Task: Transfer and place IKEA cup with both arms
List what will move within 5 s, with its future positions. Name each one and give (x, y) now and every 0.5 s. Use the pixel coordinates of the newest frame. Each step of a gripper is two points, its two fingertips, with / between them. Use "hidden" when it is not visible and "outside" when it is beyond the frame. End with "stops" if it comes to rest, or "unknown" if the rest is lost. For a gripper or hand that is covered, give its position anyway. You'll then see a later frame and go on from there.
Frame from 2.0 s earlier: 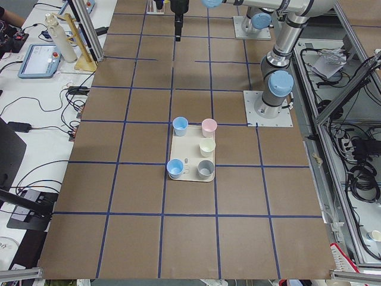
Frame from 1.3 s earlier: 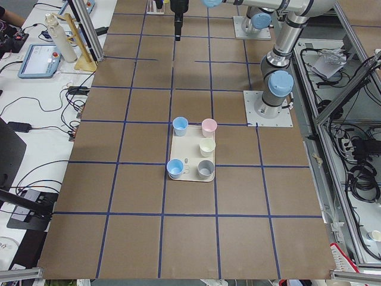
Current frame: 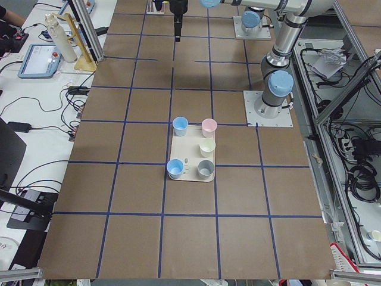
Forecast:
robot's left gripper: (178, 42)/(178, 30) (177, 43)/(178, 31) (177, 43)/(178, 31) (176, 43)/(177, 31) (176, 43)/(177, 31) (176, 43)/(177, 31) (176, 43)/(177, 31) (176, 43)/(177, 30) (176, 42)/(177, 30) (176, 38)/(177, 25) (176, 32)/(176, 16)

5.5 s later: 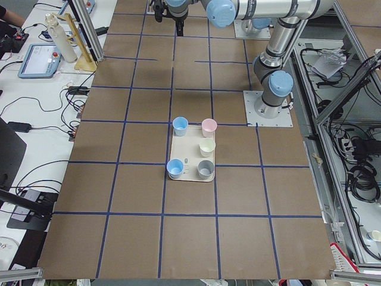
yellow cup: hidden hidden (179, 3) (179, 4) (179, 5) (179, 6) (178, 6) (178, 6) (178, 2) (180, 2) (184, 21)
robot's left gripper: (181, 31)/(180, 11) (182, 36)/(181, 16) (182, 35)/(178, 17) (182, 30)/(178, 12) (185, 23)/(182, 5) (183, 21)/(180, 4) (182, 16)/(180, 5) (181, 10)/(181, 8) (180, 7)/(180, 5) (181, 7)/(181, 6) (186, 27)/(186, 26)
robot's right gripper: outside outside outside outside/(180, 3) outside/(181, 5) outside/(182, 5) outside/(182, 6) outside/(182, 6) outside/(182, 6) outside outside

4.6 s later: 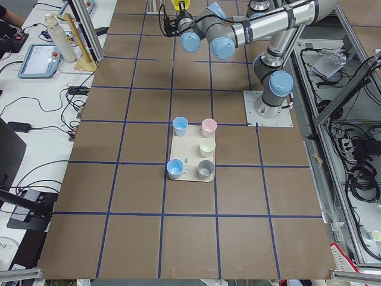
yellow cup: (181, 2) (185, 30) (187, 70) (183, 96) (180, 123) (176, 138) (176, 141) (176, 142) stops
robot's left gripper: (182, 8)/(181, 8) (187, 34)/(187, 34) (188, 75)/(188, 74) (183, 102)/(183, 101) (177, 131)/(177, 130) (175, 146)/(175, 146) (174, 151)/(174, 150) (175, 150)/(176, 150) (176, 151)/(176, 150) (176, 151)/(176, 150) (175, 155)/(177, 147)

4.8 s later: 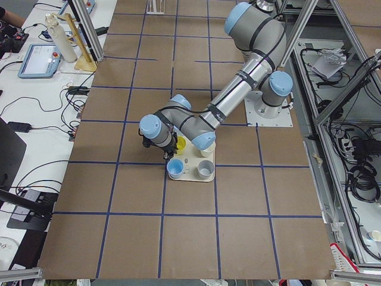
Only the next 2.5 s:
robot's left gripper: (176, 152)/(176, 150) (173, 157)/(177, 143) (165, 137)/(170, 122) (158, 81)/(161, 66) (172, 48)/(174, 36) (182, 40)/(182, 29)

